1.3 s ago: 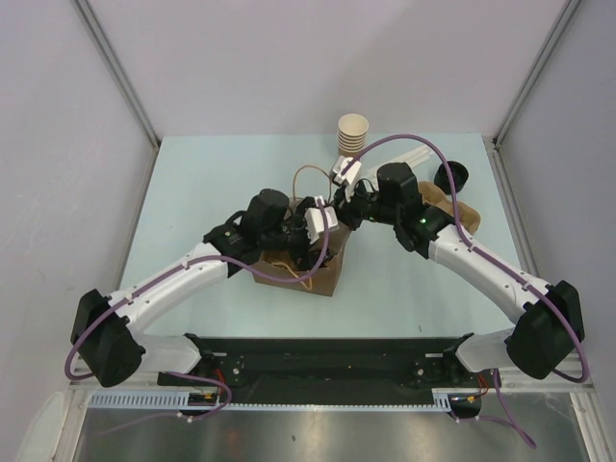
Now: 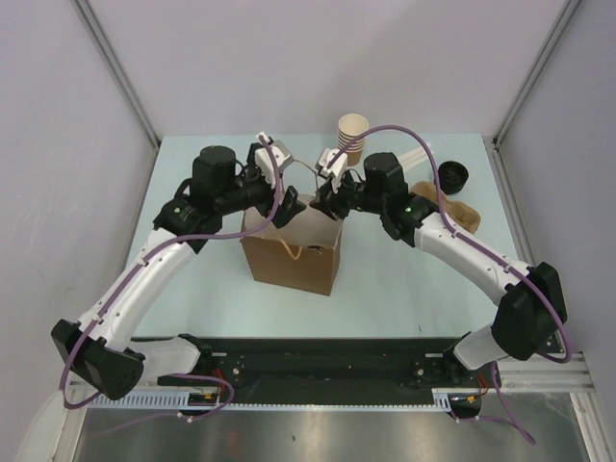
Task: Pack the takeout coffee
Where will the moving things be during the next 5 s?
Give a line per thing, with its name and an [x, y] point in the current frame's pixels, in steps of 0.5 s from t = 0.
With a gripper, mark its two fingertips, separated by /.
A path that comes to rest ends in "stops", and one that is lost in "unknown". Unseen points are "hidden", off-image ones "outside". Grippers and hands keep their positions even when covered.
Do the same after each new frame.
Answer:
robot's left gripper: [283, 177]/[305, 205] [265, 144]/[294, 170] [221, 120]/[255, 133] [207, 137]/[240, 146] [204, 146]/[237, 155] [204, 152]/[237, 161] [202, 154]/[235, 163] stops
robot's right gripper: [310, 204]/[315, 194] [311, 176]/[321, 161] [363, 151]/[376, 143] [354, 161]/[364, 156] [356, 170]/[364, 169] [359, 176]/[366, 177] [361, 178]/[367, 179] [370, 188]/[374, 188] [375, 194]/[380, 195] [375, 196]/[377, 197] [374, 198]/[374, 198]

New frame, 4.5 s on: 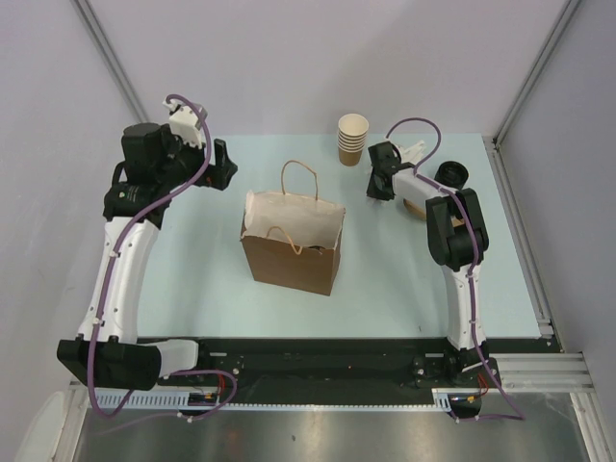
white paper-wrapped straw: [397, 169] [397, 162] [397, 154] [396, 126] [391, 85] [338, 67] [297, 88] [283, 98] [280, 124] [284, 187] [294, 214]
robot's left gripper: [202, 156]/[235, 166] [202, 157]/[235, 167] [203, 157]/[236, 167] [205, 157]/[237, 167] [207, 119]/[239, 133] [235, 82]/[256, 97] [266, 70]/[276, 85] [285, 80]/[286, 84] [289, 115]/[289, 115] [300, 189]/[300, 189] [304, 221]/[304, 222]
robot's right gripper: [375, 196]/[378, 197] [374, 198]/[374, 198] [380, 178]/[380, 178] [385, 160]/[385, 160] [388, 125]/[388, 125] [354, 119]/[354, 119] [322, 144]/[322, 144] [308, 152]/[308, 152] [316, 154]/[344, 131] [354, 146]/[389, 129] [353, 160]/[385, 143]

